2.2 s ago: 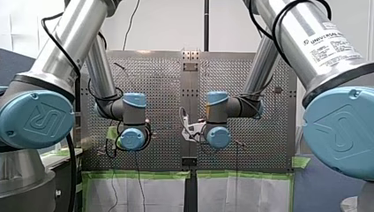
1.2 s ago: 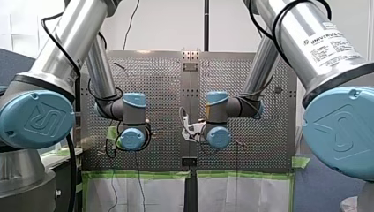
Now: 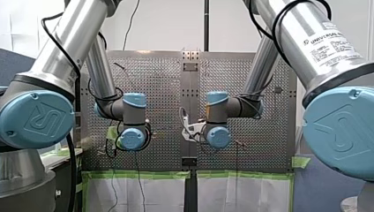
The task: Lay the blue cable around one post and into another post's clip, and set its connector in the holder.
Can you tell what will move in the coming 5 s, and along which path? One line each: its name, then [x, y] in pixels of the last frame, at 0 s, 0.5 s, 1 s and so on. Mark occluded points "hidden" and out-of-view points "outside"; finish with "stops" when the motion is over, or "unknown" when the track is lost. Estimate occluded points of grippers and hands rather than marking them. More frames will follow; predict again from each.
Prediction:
blue cable: [140, 146] [141, 146] [141, 146] [141, 151] [142, 152] [147, 146] [149, 130] [148, 116] [142, 108] [133, 101] [126, 94]
robot's left gripper: [147, 129] [147, 128] [148, 128] [147, 136] [148, 138] [151, 129] [148, 107] [145, 82] [137, 63] [127, 43] [116, 32]
robot's right gripper: [203, 126] [202, 125] [202, 125] [205, 126] [206, 128] [201, 116] [196, 85] [194, 58] [188, 60] [180, 64] [172, 57]

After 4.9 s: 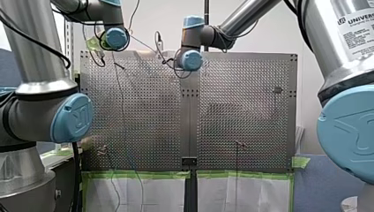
blue cable: [127, 94] [119, 95] [112, 93] [103, 90] [96, 87] [96, 87] [99, 90] [103, 94] [106, 96] [109, 96] [112, 94]
robot's left gripper: [117, 33] [113, 46] [103, 46] [93, 54] [87, 56] [97, 55] [101, 59] [105, 68] [109, 75] stops
robot's right gripper: [174, 58] [168, 48] [168, 46] [168, 51] [171, 51] [172, 50] [171, 50] [174, 59] [181, 70] [189, 89] [199, 99]

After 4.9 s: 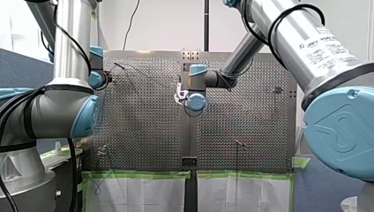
blue cable: [111, 94] [116, 94] [125, 98] [137, 104] [148, 109] [155, 109] [161, 108] [167, 109] [168, 114] [160, 122] [159, 122]
robot's right gripper: [197, 97] [207, 107] [217, 129] [236, 155] [252, 161] [261, 156] [270, 150] [283, 150] [282, 151] [269, 151] [265, 152]

